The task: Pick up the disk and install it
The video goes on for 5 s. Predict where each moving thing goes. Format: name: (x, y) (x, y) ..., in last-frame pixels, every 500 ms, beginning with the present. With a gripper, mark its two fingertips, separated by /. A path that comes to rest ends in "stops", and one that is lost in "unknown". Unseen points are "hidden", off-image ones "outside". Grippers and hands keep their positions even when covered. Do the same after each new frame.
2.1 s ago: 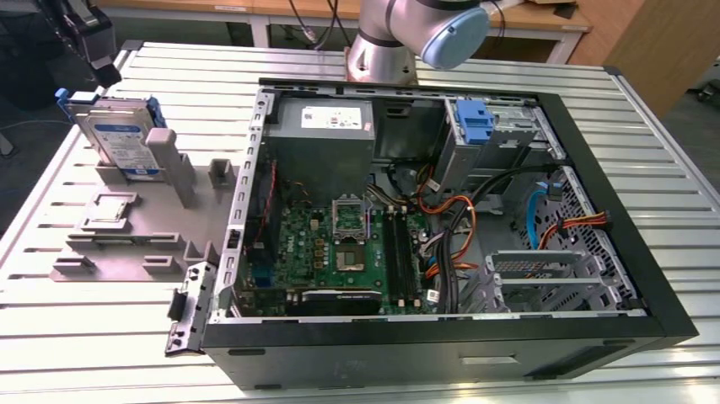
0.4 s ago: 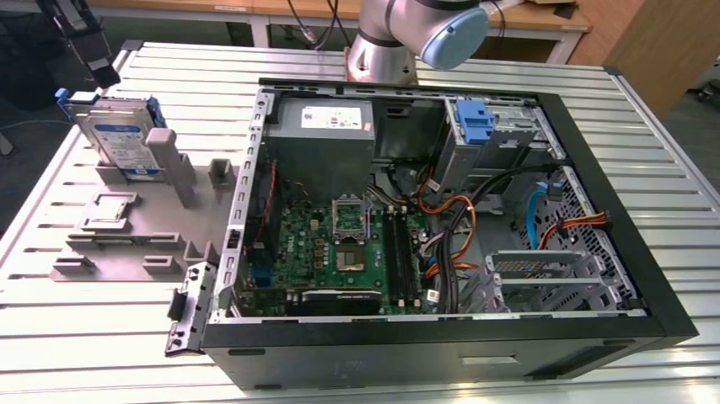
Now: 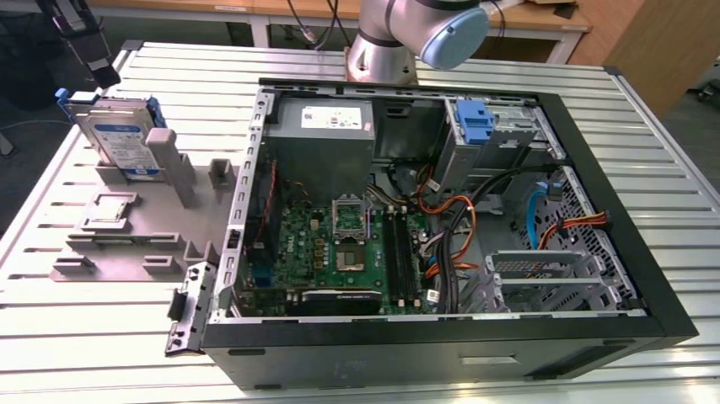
black robot gripper: (108, 85)/(112, 80) (109, 85)/(112, 80) (109, 85)/(112, 80) (109, 85)/(112, 80) (109, 85)/(112, 80) (109, 85)/(112, 80) (109, 85)/(112, 79) (107, 85)/(112, 77) (98, 86)/(105, 72) (89, 88)/(98, 67) (85, 88)/(95, 66)

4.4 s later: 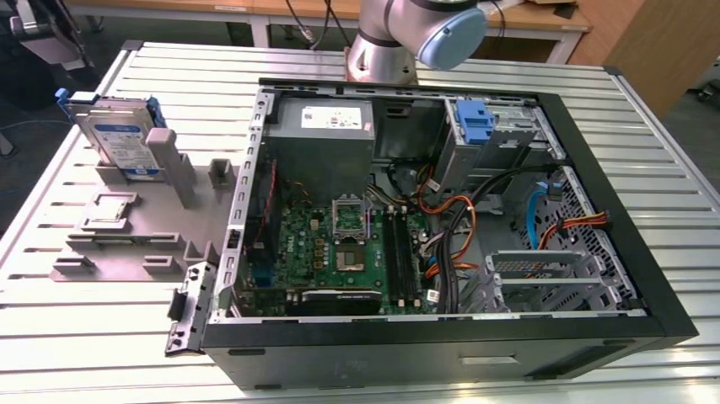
black robot gripper: (90, 88)/(99, 67) (86, 88)/(95, 66) (82, 88)/(91, 65) (78, 87)/(88, 63) (76, 87)/(87, 62) (76, 88)/(87, 62) (76, 89)/(87, 62) stops

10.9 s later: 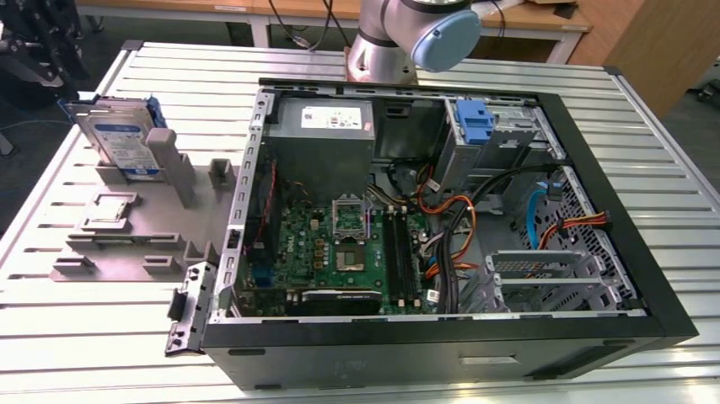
black robot gripper: (70, 102)/(85, 74) (70, 108)/(88, 78) (71, 113)/(91, 82) (74, 118)/(94, 85) (76, 122)/(97, 89) (79, 126)/(100, 92) (81, 128)/(101, 94) (83, 129)/(102, 96) (85, 131)/(102, 97) stops

